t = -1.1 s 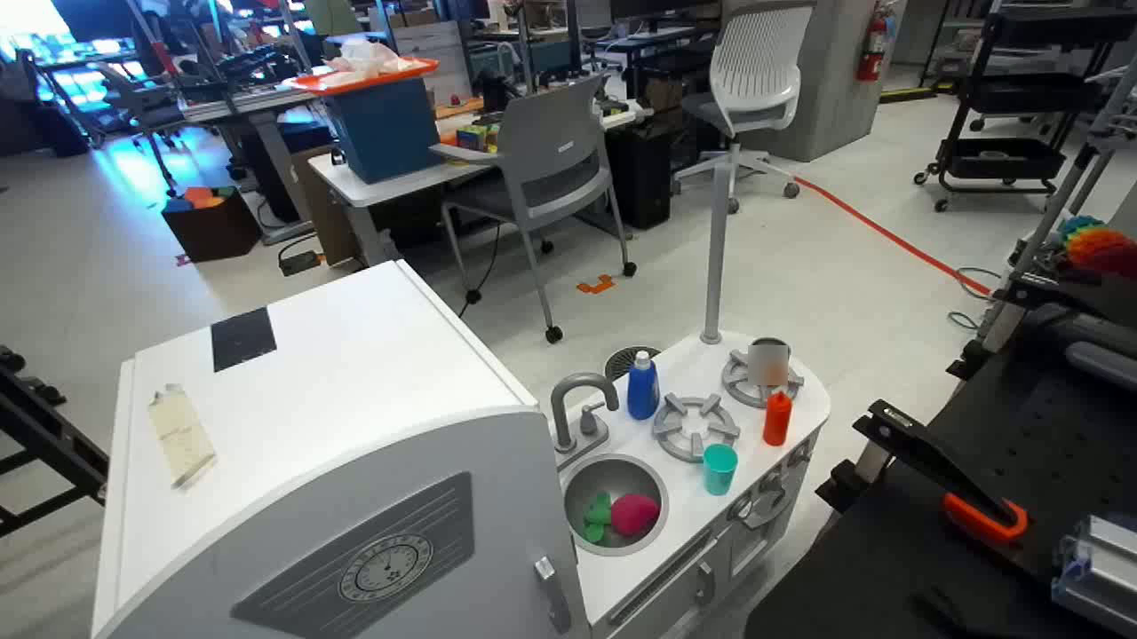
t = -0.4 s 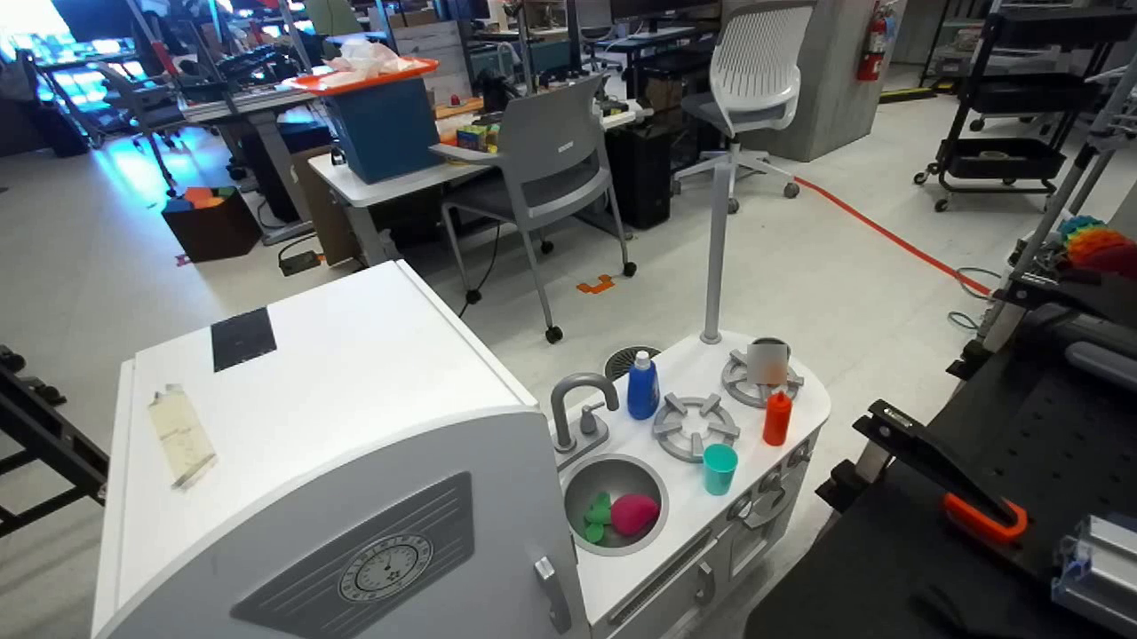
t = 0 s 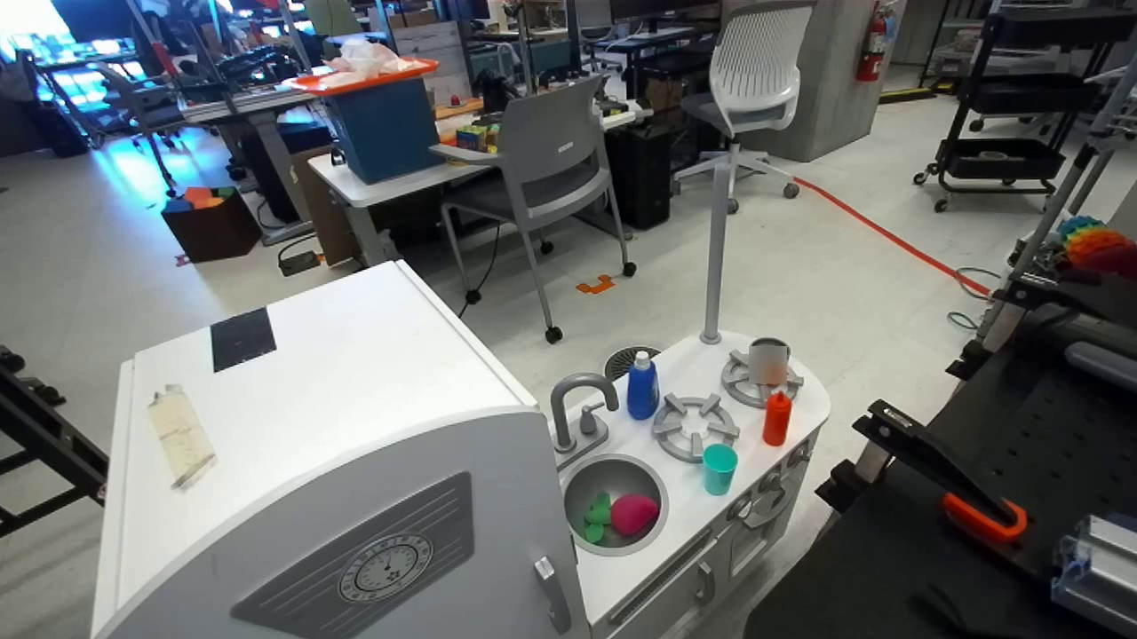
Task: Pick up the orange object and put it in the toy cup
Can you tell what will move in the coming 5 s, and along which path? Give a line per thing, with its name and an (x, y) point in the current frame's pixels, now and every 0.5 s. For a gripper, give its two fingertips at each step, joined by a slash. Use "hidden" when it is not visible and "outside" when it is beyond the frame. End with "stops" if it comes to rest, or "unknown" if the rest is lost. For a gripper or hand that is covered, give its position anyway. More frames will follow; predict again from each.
orange toy bottle: (776, 419) (776, 419) (776, 419) (776, 419) (776, 419) (776, 419) (776, 419) (775, 419) (773, 419) (771, 419) (759, 400)
gripper: outside (951, 98)/(906, 129) (871, 260)/(825, 292) (820, 322)/(778, 352) (781, 375)/(740, 402) (760, 389)/(720, 415) (769, 380)/(729, 406) (794, 400)/(753, 428) (794, 413)/(764, 434) (785, 417)/(769, 430) (773, 401)/(756, 414)

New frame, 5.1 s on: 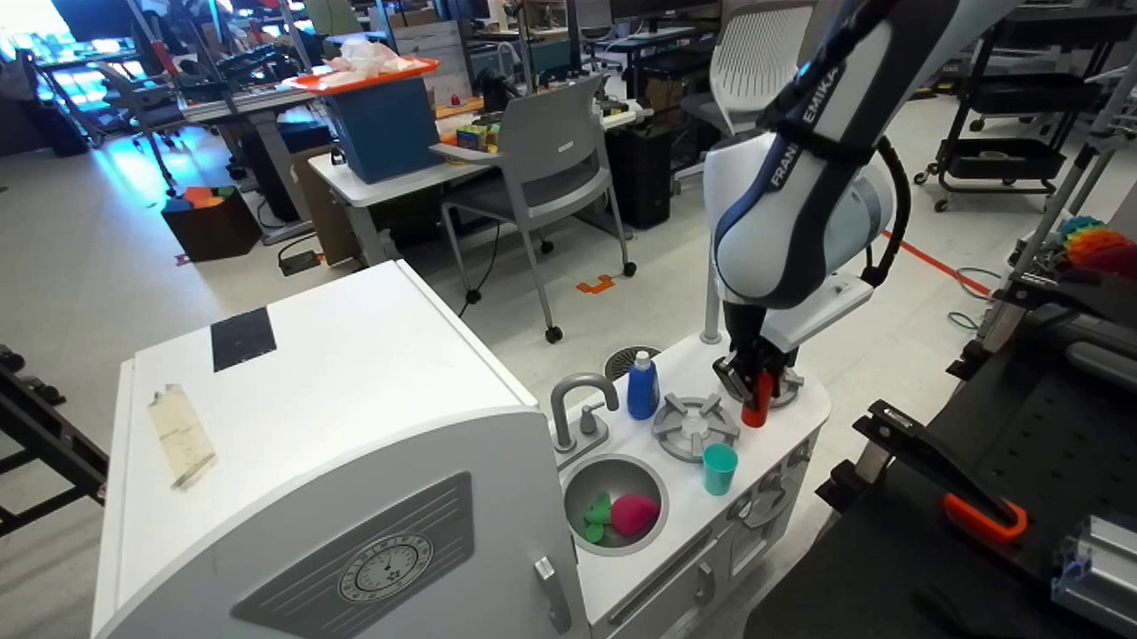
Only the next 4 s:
orange toy bottle: (757, 398) (747, 410) (738, 422) (730, 433) (725, 440) (724, 448) (726, 458) stops
gripper: (772, 397)/(754, 409) (760, 395)/(742, 409) (753, 418)/(736, 433) (745, 427)/(728, 442) (736, 434)/(720, 449) (738, 439)/(722, 454) (744, 440)/(721, 463) (751, 427)/(714, 465) (774, 390)/(735, 428)

